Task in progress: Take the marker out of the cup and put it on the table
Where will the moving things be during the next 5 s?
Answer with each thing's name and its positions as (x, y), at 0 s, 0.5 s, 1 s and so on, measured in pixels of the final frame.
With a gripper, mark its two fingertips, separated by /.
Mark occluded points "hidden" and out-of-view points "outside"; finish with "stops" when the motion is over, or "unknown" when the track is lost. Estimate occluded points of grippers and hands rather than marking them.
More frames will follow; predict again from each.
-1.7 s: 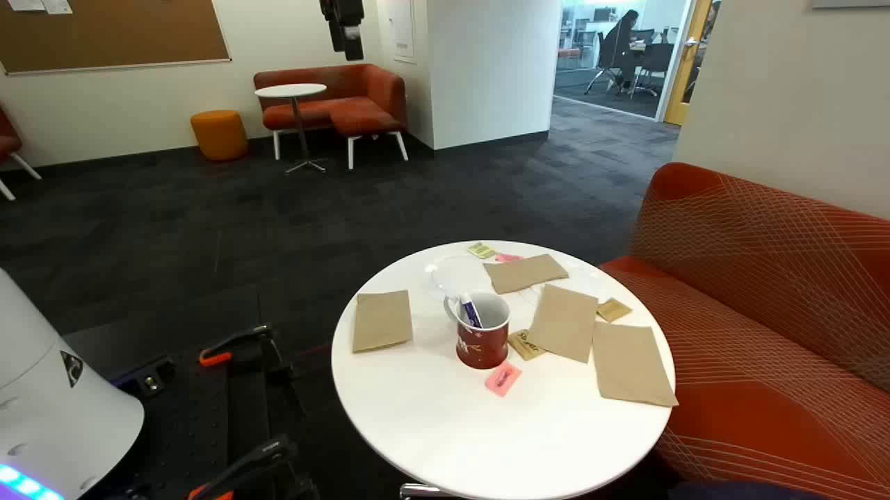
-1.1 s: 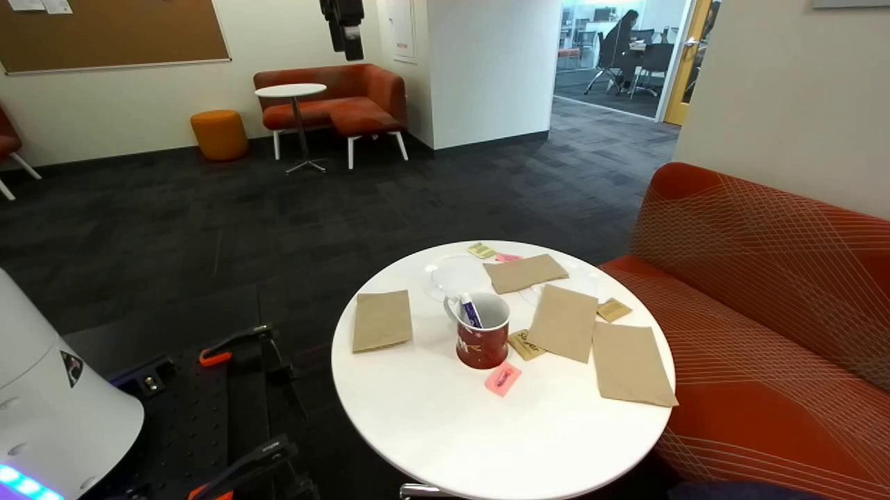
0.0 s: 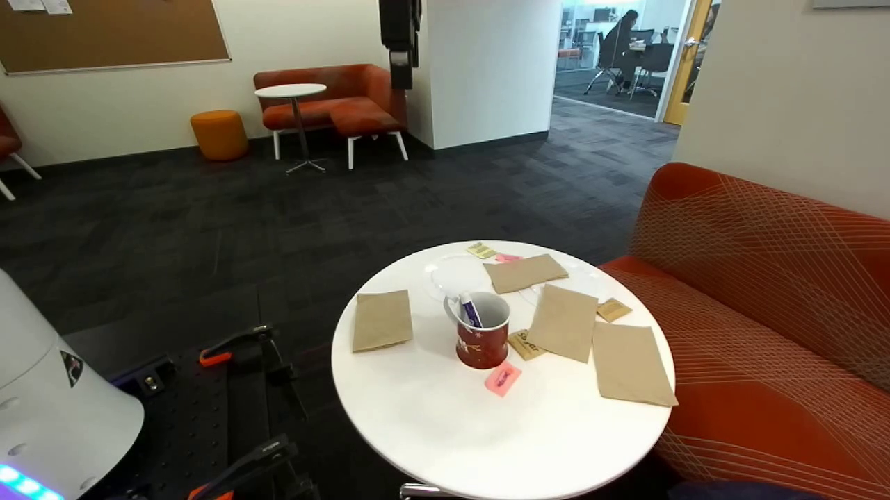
gripper: (406, 87)/(411, 66) (415, 139)/(433, 110) (422, 180)/(448, 148) (445, 229)/(478, 196) (456, 262)/(490, 226) (456, 262)/(490, 225) (455, 272)/(491, 236) (449, 293)/(489, 258) (463, 302)/(500, 271) (480, 298)/(509, 275) (483, 297)/(505, 279)

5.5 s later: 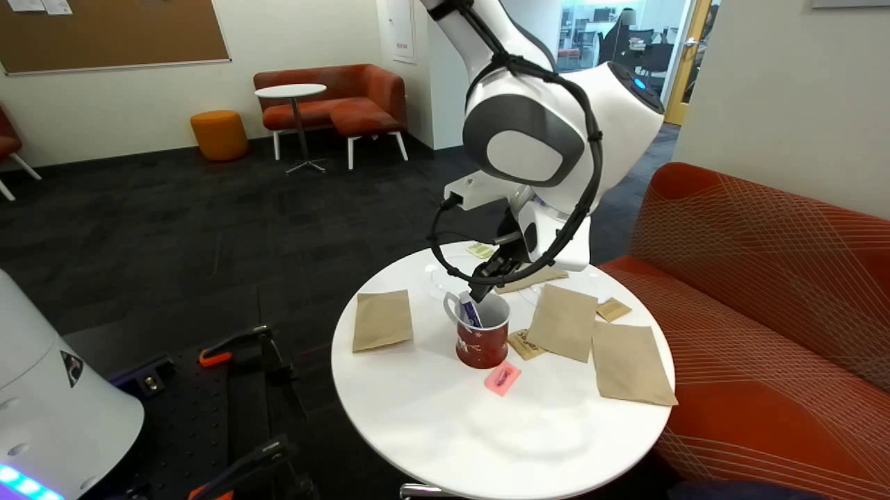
purple and white marker: (477, 326) (477, 326) (477, 326) (477, 326) (477, 326) (477, 326) (477, 326) (477, 326) (480, 328) (492, 316) (499, 283)
gripper: (477, 299)/(496, 284) (476, 302)/(493, 289) (477, 302)/(494, 290) (477, 307)/(494, 295) (474, 310)/(492, 298) (470, 306)/(486, 294) (467, 311)/(483, 300) (465, 319)/(478, 311) (469, 319)/(476, 314) (479, 302)/(487, 297) (482, 264)/(490, 259)

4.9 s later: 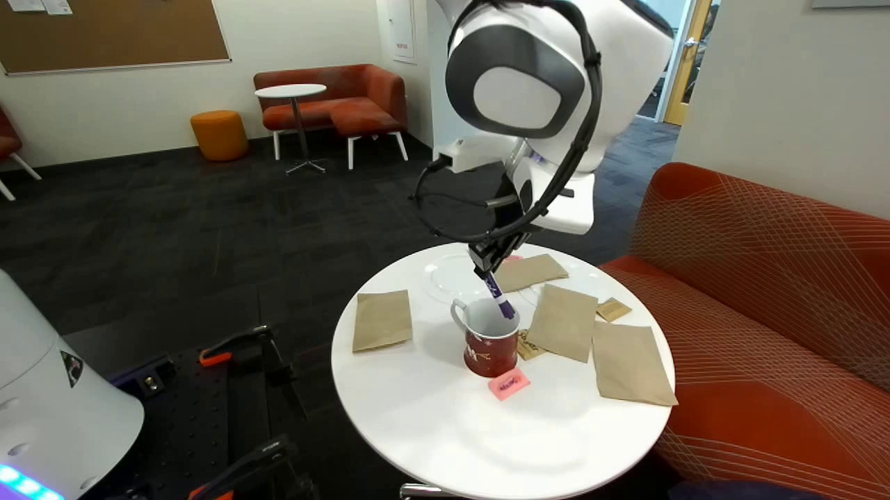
purple and white marker: (495, 290) (508, 263) (534, 277) (571, 312) (580, 338) (578, 360) (575, 381) (568, 393) (551, 394) stops
gripper: (482, 275)/(490, 270) (489, 246)/(496, 240) (518, 257)/(527, 251) (555, 288)/(566, 284) (567, 317)/(579, 315) (561, 354)/(573, 354) (561, 367)/(572, 367) (558, 369)/(578, 369) (554, 353)/(603, 351) (574, 318)/(631, 312) (557, 278)/(617, 266)

